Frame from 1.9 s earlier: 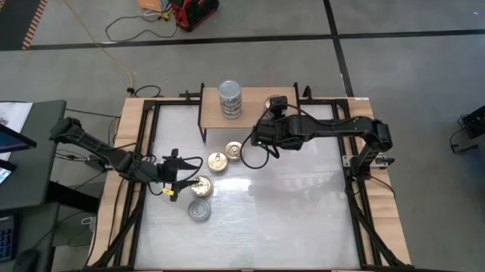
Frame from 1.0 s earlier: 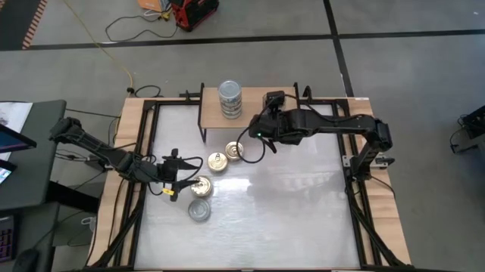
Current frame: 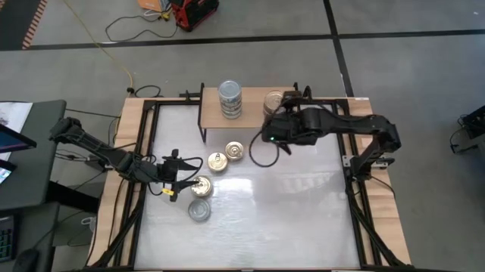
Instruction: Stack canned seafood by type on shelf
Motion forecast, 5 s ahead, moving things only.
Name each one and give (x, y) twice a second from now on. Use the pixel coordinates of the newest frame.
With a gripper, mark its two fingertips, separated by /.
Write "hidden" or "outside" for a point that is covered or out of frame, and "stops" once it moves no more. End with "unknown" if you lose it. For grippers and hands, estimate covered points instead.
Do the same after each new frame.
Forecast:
robot's left gripper: (199, 169)/(199, 181) (199, 170)/(199, 182) (196, 177)/(196, 188) (193, 176)/(196, 185) (191, 179)/(196, 186) (194, 185)/(198, 193) (194, 180)/(200, 188) (195, 179)/(200, 186) (201, 184)/(202, 185) (198, 183)/(198, 183) (195, 179)/(195, 179)
robot's right gripper: (281, 116)/(282, 101) (294, 105)/(297, 90) (281, 138)/(291, 124) (246, 188)/(252, 172) (240, 193)/(245, 178) (240, 191)/(244, 175) (241, 193)/(245, 177) (242, 197)/(246, 181) stops

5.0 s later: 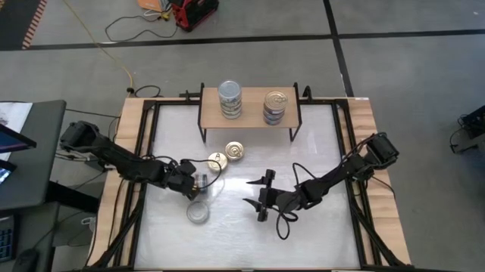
robot's left gripper: (195, 179)/(195, 179) (192, 171)/(194, 174) (196, 173)/(190, 185) (201, 184)/(189, 190) (205, 183)/(192, 186) (204, 183)/(192, 185) (204, 177)/(193, 183) (202, 174)/(191, 181) (195, 174)/(187, 179) (197, 169)/(189, 174) (217, 173)/(210, 180)
robot's right gripper: (243, 198)/(246, 182) (243, 198)/(246, 182) (247, 199)/(250, 184) (248, 213)/(252, 196) (248, 212)/(254, 196) (246, 208)/(252, 192) (245, 207)/(251, 191) (243, 207)/(248, 191) (243, 207)/(248, 191) (243, 208)/(247, 191) (258, 201)/(264, 184)

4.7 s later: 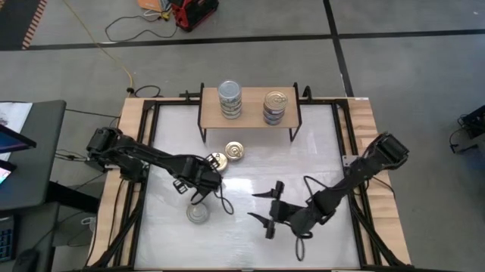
gold-lid can with pink label: hidden hidden hidden (255, 181) (257, 181) (268, 161) (281, 138) (287, 110) (285, 105) (282, 100) (280, 97)
robot's left gripper: (204, 170)/(197, 175) (228, 174)/(222, 182) (245, 172)/(241, 182) (257, 170)/(254, 181) (258, 171)/(255, 182) (257, 160)/(256, 174) (250, 144)/(249, 162) (245, 161)/(244, 178) (241, 168)/(241, 185) (238, 162)/(239, 178) (238, 162)/(238, 178)
robot's right gripper: (247, 211)/(252, 193) (259, 193)/(264, 177) (257, 191)/(262, 176) (255, 189)/(260, 173) (258, 186)/(261, 174) (264, 181)/(268, 169) (280, 147)/(285, 136) (287, 118)/(292, 109) (284, 106)/(287, 99) (284, 97)/(286, 94) (283, 96)/(283, 96)

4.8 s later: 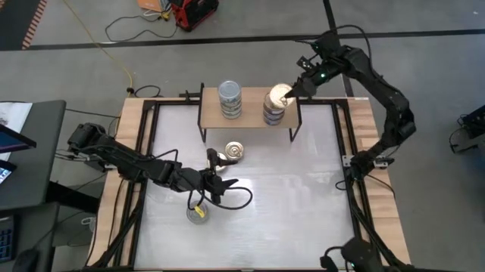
robot's left gripper: (237, 162)/(238, 178) (237, 162)/(238, 178) (237, 161)/(238, 177) (237, 161)/(238, 177) (237, 161)/(238, 177) (237, 161)/(238, 177) (238, 167)/(238, 183) (237, 177)/(233, 194) stops

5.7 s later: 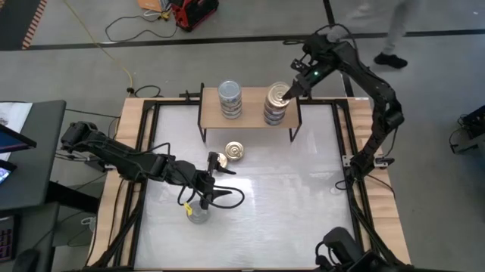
robot's left gripper: (236, 174)/(232, 191) (235, 172)/(233, 189) (235, 171)/(233, 188) (239, 152)/(241, 168) (247, 104)/(251, 120) (266, 87)/(267, 104) (272, 81)/(273, 98) (270, 84)/(271, 101) (270, 87)/(270, 104) stops

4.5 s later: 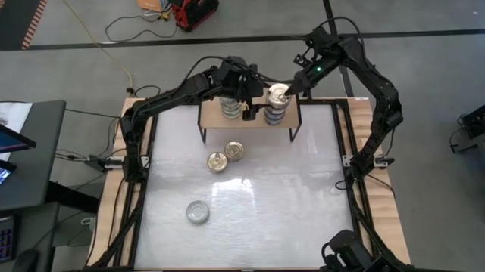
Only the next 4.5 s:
silver can: (198, 212) (198, 212) (198, 212) (198, 212) hidden hidden (198, 212) (199, 212) (207, 205) (210, 200)
robot's left gripper: (270, 89)/(269, 105) (269, 88)/(268, 105) (266, 102)/(264, 120) (259, 145)/(255, 160) (228, 166)/(227, 180) (218, 181)/(219, 195) (199, 207)/(201, 221) (188, 203)/(192, 216) (200, 195)/(203, 208) (219, 183)/(222, 196)
robot's right gripper: (284, 96)/(289, 95) (285, 97)/(291, 97) (297, 102)/(304, 96) (300, 122)/(308, 109) (275, 162)/(279, 146) (260, 188)/(262, 172) (253, 194)/(255, 176) (251, 199)/(251, 181) (250, 200)/(251, 182) (254, 205)/(252, 187)

